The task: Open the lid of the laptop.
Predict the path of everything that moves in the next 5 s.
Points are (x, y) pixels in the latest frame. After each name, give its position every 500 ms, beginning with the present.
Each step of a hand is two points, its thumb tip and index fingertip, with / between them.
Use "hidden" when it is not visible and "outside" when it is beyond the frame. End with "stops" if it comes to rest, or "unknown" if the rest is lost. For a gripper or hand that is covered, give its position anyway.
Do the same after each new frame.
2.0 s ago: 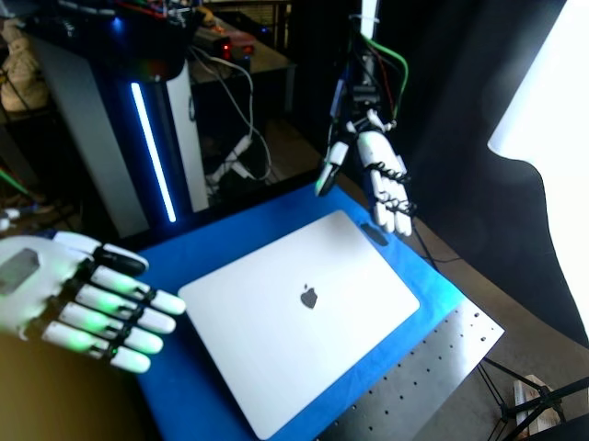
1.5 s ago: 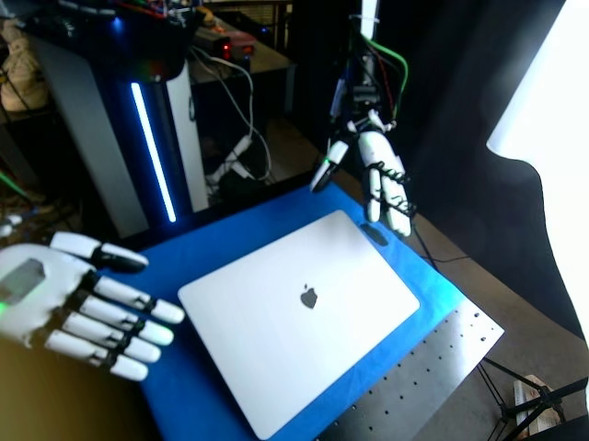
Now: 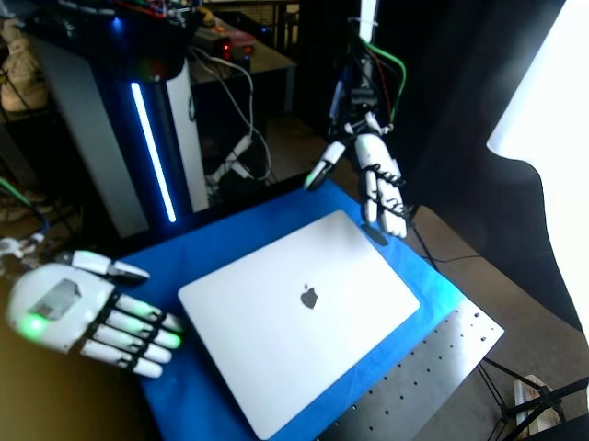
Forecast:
left robot hand: (148, 277)/(182, 327) (152, 279)/(191, 331) (129, 286)/(165, 346) (147, 275)/(188, 325) (153, 277)/(190, 326) (161, 273)/(192, 317) (170, 270)/(194, 308) (177, 266)/(199, 301) (183, 263)/(205, 297) stops
right robot hand: (306, 188)/(370, 221) (306, 189)/(369, 224) (305, 190)/(367, 226) (306, 190)/(368, 226) (306, 191)/(369, 226) (304, 191)/(368, 227) (303, 191)/(367, 228) (302, 193)/(365, 229) (302, 198)/(363, 232) (302, 203)/(361, 235) (300, 215)/(352, 252)

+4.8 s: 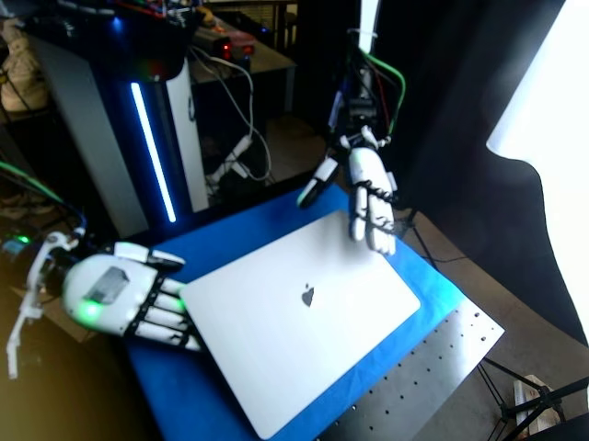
silver laptop: (298, 313) (299, 313) (306, 315) (312, 317) (321, 324) (330, 331) (337, 338) stops
left robot hand: (184, 263)/(206, 297) (184, 263)/(207, 297) (185, 261)/(214, 295) (187, 259)/(221, 294) (186, 261)/(225, 296) (186, 264)/(229, 299) (186, 266)/(232, 301) (184, 267)/(230, 304) (184, 259)/(233, 295) (193, 250)/(246, 282) (213, 253)/(267, 281)
right robot hand: (299, 206)/(357, 240) (301, 230)/(343, 271) (320, 228)/(375, 267) (339, 226)/(408, 264) (366, 250)/(469, 292) (393, 273)/(531, 321) (416, 297)/(582, 349) (413, 298)/(571, 352) (396, 273)/(535, 332) (394, 274)/(526, 333) (402, 283)/(546, 344)

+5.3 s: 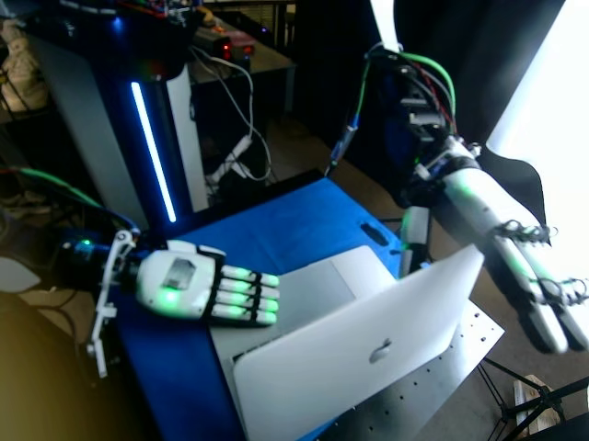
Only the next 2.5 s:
silver laptop: (337, 337) (338, 344) (343, 354) (345, 356) (342, 352) (340, 347)
left robot hand: (225, 255)/(279, 281) (224, 255)/(278, 281) (223, 254)/(277, 280) (210, 245)/(263, 274) (191, 230)/(240, 265) (171, 216)/(217, 256)
right robot hand: (407, 289)/(558, 351) (426, 319)/(584, 376) (451, 343)/(587, 372) (434, 315)/(553, 328) (386, 254)/(496, 262) (338, 193)/(438, 196)

